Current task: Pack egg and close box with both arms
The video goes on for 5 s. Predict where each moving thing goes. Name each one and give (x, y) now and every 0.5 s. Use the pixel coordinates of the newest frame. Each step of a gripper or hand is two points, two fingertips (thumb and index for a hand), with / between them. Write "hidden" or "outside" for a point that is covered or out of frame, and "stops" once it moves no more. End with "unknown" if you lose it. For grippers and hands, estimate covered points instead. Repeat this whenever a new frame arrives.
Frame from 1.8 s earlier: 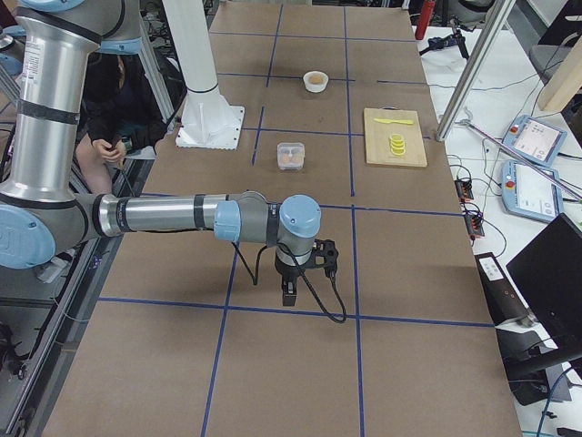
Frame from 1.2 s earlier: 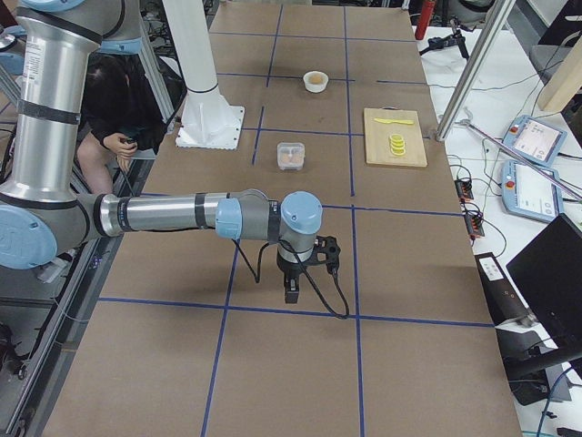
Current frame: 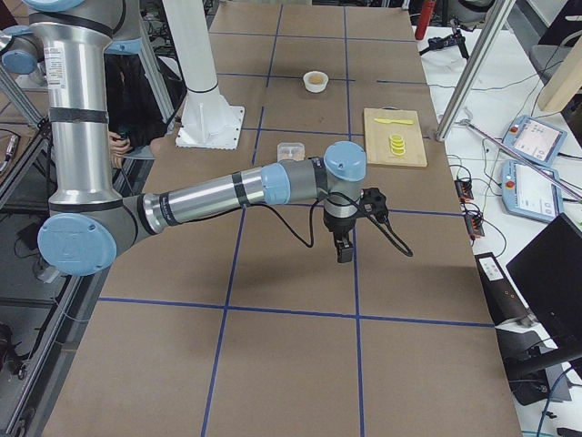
robot's left gripper: outside outside/(342, 5) (342, 24)/(337, 29) (329, 46)/(327, 52) (323, 67)/(324, 74) (319, 74)/(319, 81) (315, 77)/(315, 85) (315, 77)/(314, 85) stops

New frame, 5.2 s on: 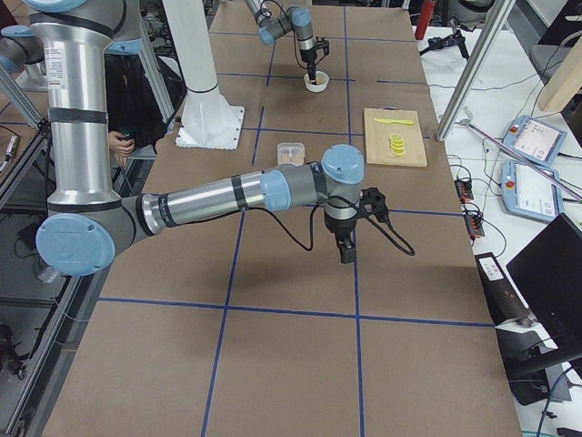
brown egg: (316, 79) (323, 77) (329, 75) (328, 81) (320, 96) (311, 111) (302, 126) (294, 137) (290, 141) (292, 145) (293, 148)
robot's left gripper: (314, 83)/(313, 88) (315, 80)/(314, 85) (327, 76)/(324, 80) (336, 81)/(330, 84) (327, 95)/(321, 98) (312, 113)/(304, 116) (302, 130)/(292, 133) (298, 140)/(288, 144) (291, 144)/(281, 147) stops

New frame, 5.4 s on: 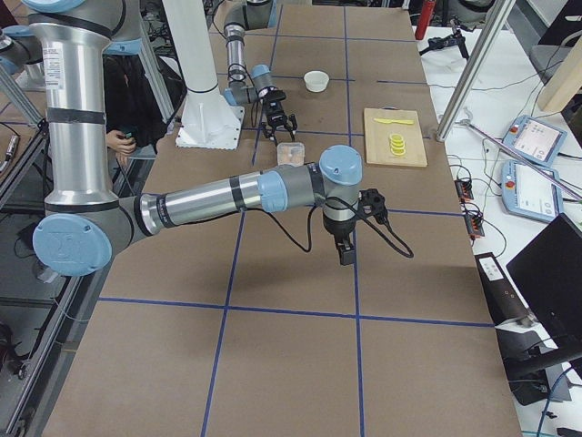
robot's left gripper: (293, 143)/(277, 147) (295, 139)/(276, 145) (298, 126)/(278, 130) (317, 108)/(298, 113) (346, 69)/(333, 77) (366, 15)/(354, 27) outside outside outside outside outside
robot's right gripper: (334, 234)/(344, 262) (334, 234)/(344, 262) (334, 235)/(344, 263) (334, 235)/(344, 263) (334, 235)/(344, 263) (334, 236)/(343, 264) (333, 236)/(342, 264) (332, 233)/(339, 261) (324, 206)/(329, 231) (310, 180)/(312, 202) (299, 162)/(299, 182)

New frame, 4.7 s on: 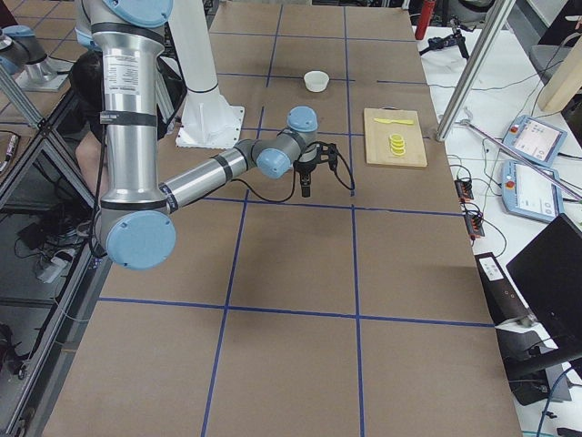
human hand on the left: outside (127, 137)/(135, 148) (127, 139)/(135, 151) outside outside outside (128, 137)/(137, 145) (128, 137)/(137, 145) (129, 139)/(136, 148) (130, 142)/(133, 154) (132, 146)/(130, 159)
robot's right gripper: (304, 174)/(305, 195) (299, 153)/(299, 173) (299, 143)/(299, 162) (308, 153)/(308, 172) (321, 197)/(328, 218) (318, 253)/(329, 280) (298, 274)/(306, 304) (295, 279)/(303, 309) stops

